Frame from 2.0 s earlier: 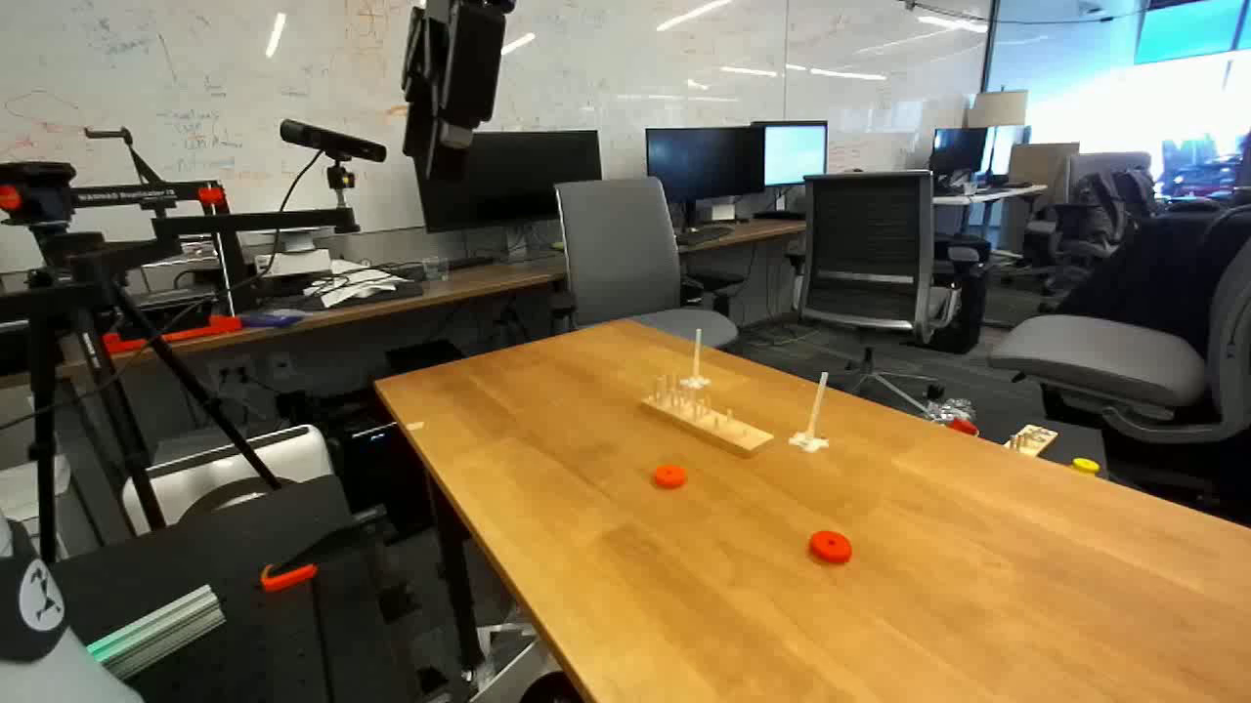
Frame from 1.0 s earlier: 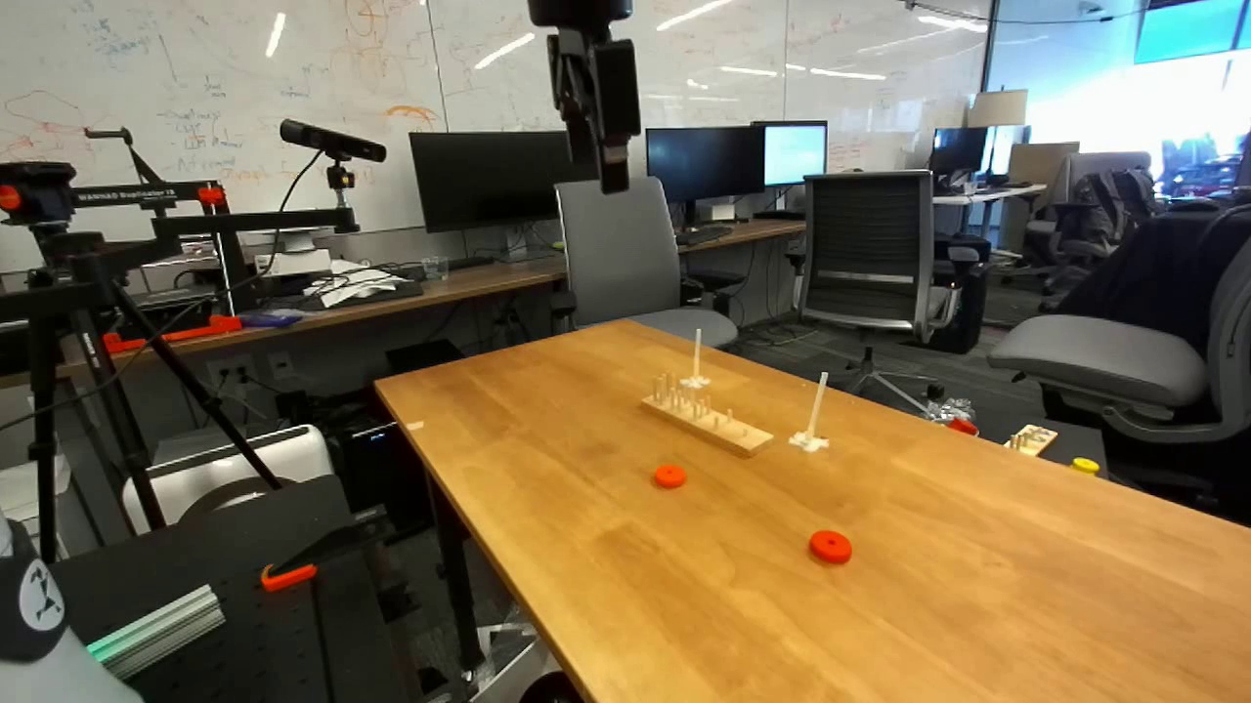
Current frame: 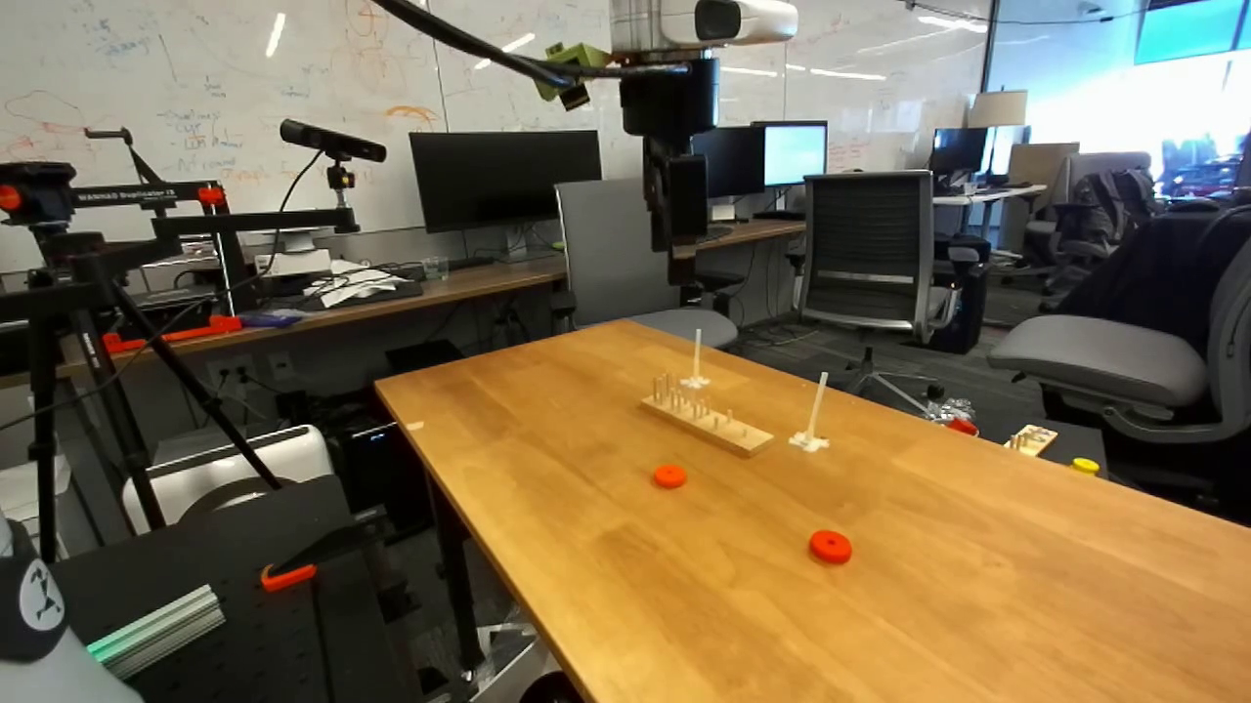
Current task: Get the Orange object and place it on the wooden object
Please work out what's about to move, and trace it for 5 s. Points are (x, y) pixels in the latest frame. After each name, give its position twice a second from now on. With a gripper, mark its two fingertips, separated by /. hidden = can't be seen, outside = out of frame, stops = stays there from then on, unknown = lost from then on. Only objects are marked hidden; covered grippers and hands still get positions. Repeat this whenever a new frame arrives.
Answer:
gripper: (682, 285)/(664, 254) (688, 305)/(662, 283) (720, 301)/(669, 301) (744, 287)/(677, 303) (755, 267)/(671, 296) (726, 304)/(644, 317) (684, 344)/(604, 346) (680, 368)/(605, 361) (708, 392)/(637, 381) (715, 413)/(645, 399) (713, 438)/(646, 422)

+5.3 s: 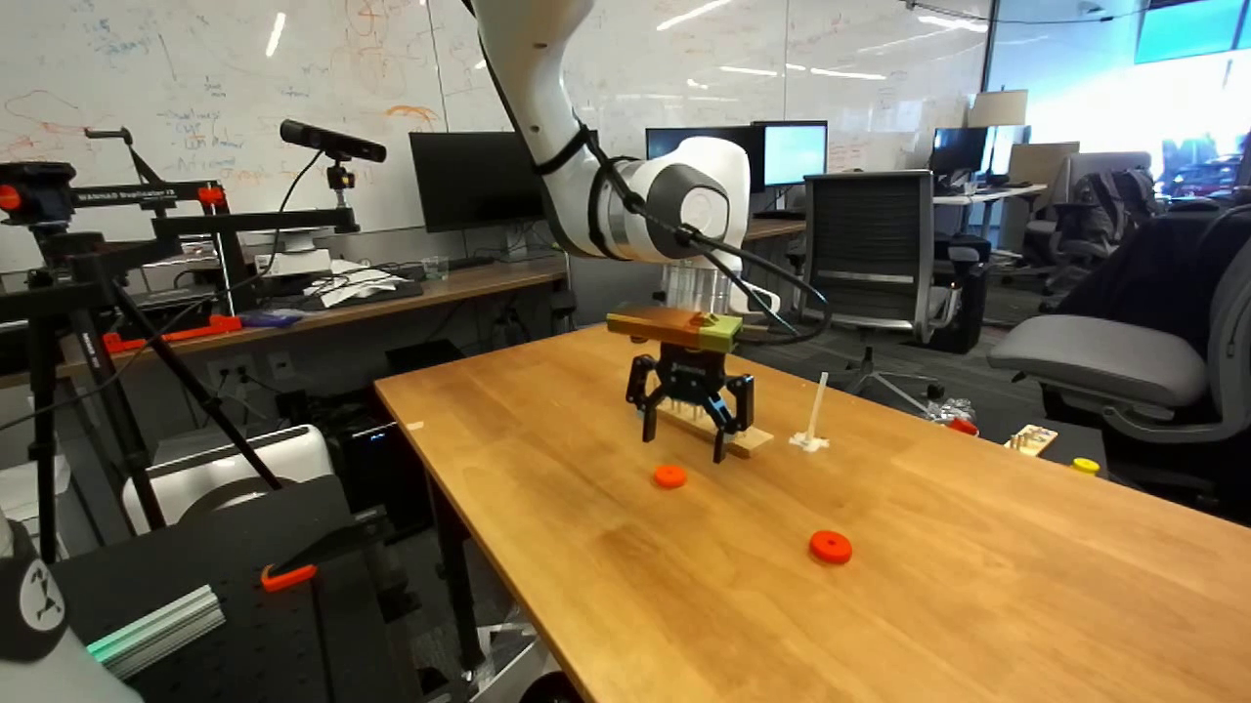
small orange ring: (670, 476) (670, 476) (676, 478) (685, 480) (689, 479) (686, 452) (691, 423) (702, 399) (713, 375) (712, 391) (713, 403)
gripper: (717, 459)/(651, 441) (704, 488)/(640, 467) (704, 488)/(654, 472) (705, 482)/(676, 472) (710, 481)/(682, 472) (705, 462)/(678, 452) (692, 402)/(667, 394) (708, 363)/(685, 355) (730, 379)/(708, 370) (731, 398)/(709, 388) (728, 408)/(707, 398)

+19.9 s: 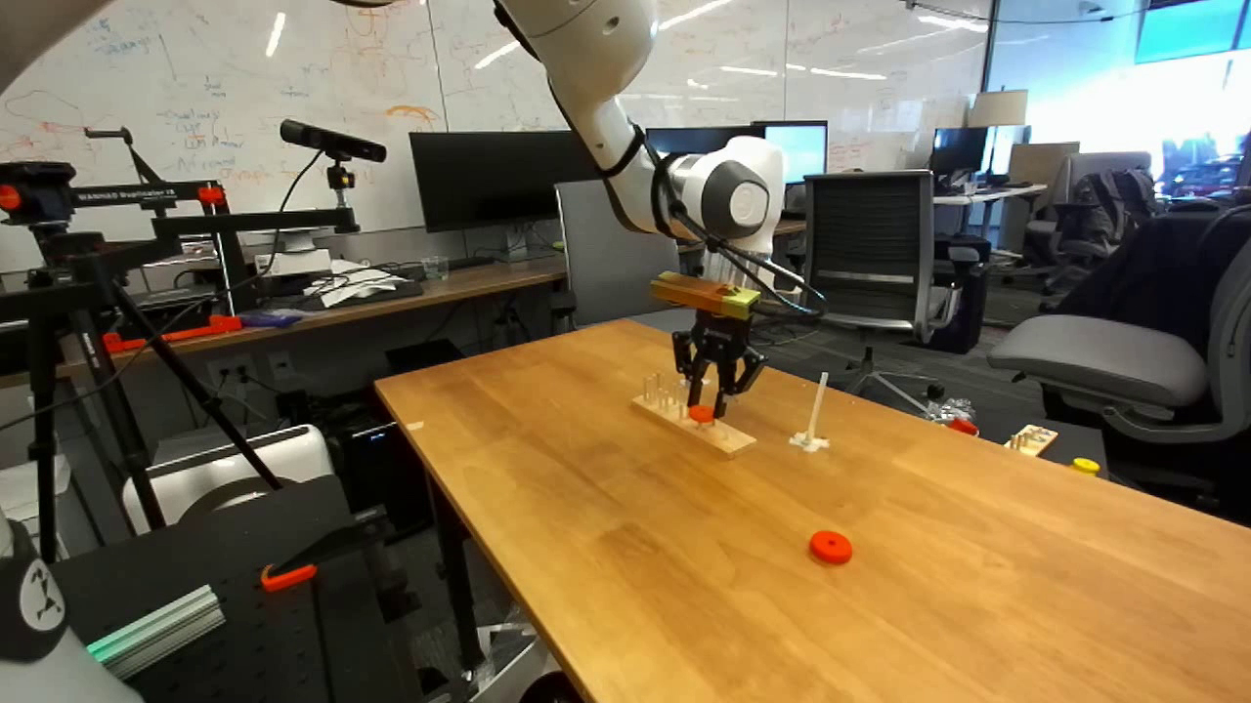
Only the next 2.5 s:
gripper: (718, 417)/(695, 408) (715, 420)/(693, 410) (709, 427)/(686, 418) (711, 433)/(678, 419) (720, 414)/(666, 394) (717, 370)/(660, 354)

